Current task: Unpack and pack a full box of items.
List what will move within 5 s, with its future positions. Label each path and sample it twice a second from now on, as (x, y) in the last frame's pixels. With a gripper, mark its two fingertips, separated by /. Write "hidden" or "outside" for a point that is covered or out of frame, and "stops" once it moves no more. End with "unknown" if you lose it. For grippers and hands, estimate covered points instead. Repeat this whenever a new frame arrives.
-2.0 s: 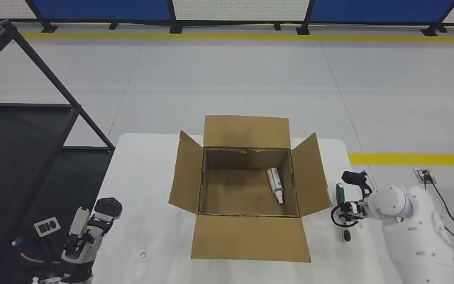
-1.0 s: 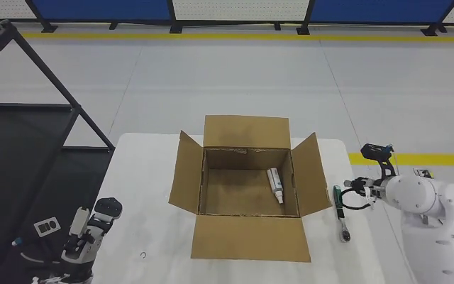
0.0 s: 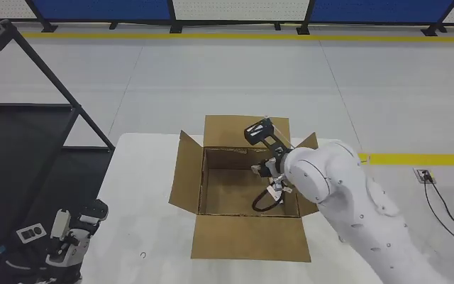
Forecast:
white tube: (275, 185) (275, 185) (275, 185) (275, 183) hidden hidden (261, 178) (252, 179) (243, 180) stops
robot's right gripper: (250, 172)/(279, 153) (250, 187)/(281, 172) (251, 190)/(282, 178) (251, 190)/(281, 179) (241, 193)/(273, 178) (245, 183)/(278, 178) (254, 185)/(271, 182) (246, 189)/(265, 180) (236, 186)/(268, 177) (236, 184)/(264, 175) (234, 188)/(257, 177)

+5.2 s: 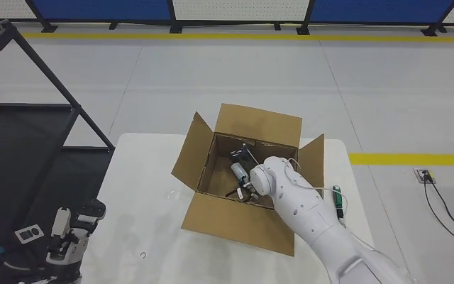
white tube: (243, 177) (241, 174) (241, 169) (248, 165) (269, 151) (320, 155) (336, 181) (329, 195) (326, 199) (324, 202) (307, 207)
robot's left gripper: (96, 201)/(61, 211) (96, 201)/(61, 211) (100, 200)/(66, 210) (99, 201)/(65, 212) (99, 204)/(64, 216) (107, 202)/(74, 213) (111, 201)/(80, 212) (116, 200)/(89, 210) (116, 200)/(89, 210) (116, 200)/(89, 210) (114, 200)/(85, 211)
robot's right gripper: (238, 185)/(253, 179) (237, 177)/(244, 172) (240, 180)/(247, 174) (247, 177)/(255, 171) (251, 166)/(258, 161) (331, 154)/(335, 154) (328, 190)/(333, 193) (324, 211)/(330, 216) (320, 214)/(327, 219) (321, 210)/(334, 219) (326, 189)/(340, 199)

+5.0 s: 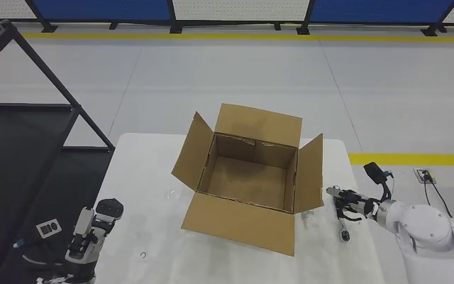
open cardboard box: (248, 179) (248, 179) (248, 179) (248, 179) (242, 179) (237, 183) (235, 187) stops
white tube: (307, 207) hidden hidden hidden (289, 203) stops
robot's left gripper: (114, 200)/(85, 211) (109, 201)/(78, 212) (104, 202)/(70, 214) (100, 201)/(66, 213) (97, 201)/(62, 212) (96, 201)/(60, 213) (95, 202)/(59, 214) (93, 198)/(55, 210) (98, 192)/(62, 201) (99, 193)/(65, 200) (100, 193)/(66, 199)
robot's right gripper: (326, 189)/(340, 199) (339, 158)/(344, 172) (330, 157)/(336, 171) (306, 160)/(318, 172) (304, 165)/(306, 167) (302, 172)/(303, 173) (298, 175)/(302, 177) (335, 157)/(349, 171) (358, 165)/(376, 179) (336, 204)/(376, 208) (332, 212)/(359, 214)

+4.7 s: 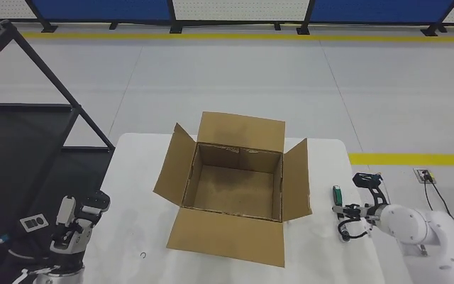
green-handled ratchet wrench: (341, 213) (341, 213) (341, 213) (328, 192) (315, 171) (298, 154) (268, 152) (247, 160) (245, 177) (243, 187) (242, 192)
robot's right gripper: (331, 209)/(368, 212) (332, 214)/(354, 215) (331, 215)/(348, 216) (343, 203)/(344, 203) (346, 151)/(347, 150) (300, 161)/(301, 160) (284, 159)/(285, 159) (238, 161)/(238, 160) (237, 174)/(237, 173) (241, 188)/(242, 187) (239, 198)/(245, 191)

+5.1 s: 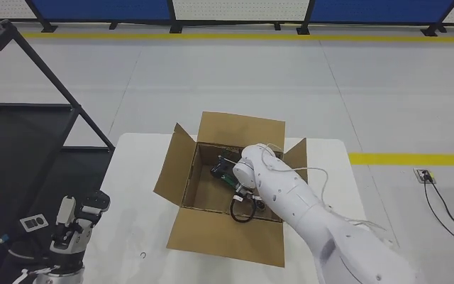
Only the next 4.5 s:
open cardboard box: (234, 188) (233, 188) (230, 188) (228, 189) (226, 189) (224, 189) (221, 189) (219, 189) stops
green-handled ratchet wrench: (243, 192) (241, 194) (240, 194) (239, 194) (238, 194) (237, 194) stops
robot's right gripper: (237, 199)/(246, 188) (228, 173)/(239, 161) (234, 165)/(250, 148) (237, 180)/(268, 148) (317, 164)/(352, 154) (297, 188)/(328, 178) (273, 189)/(300, 174) (266, 192)/(292, 176) (278, 190)/(311, 180) (278, 201)/(312, 192)

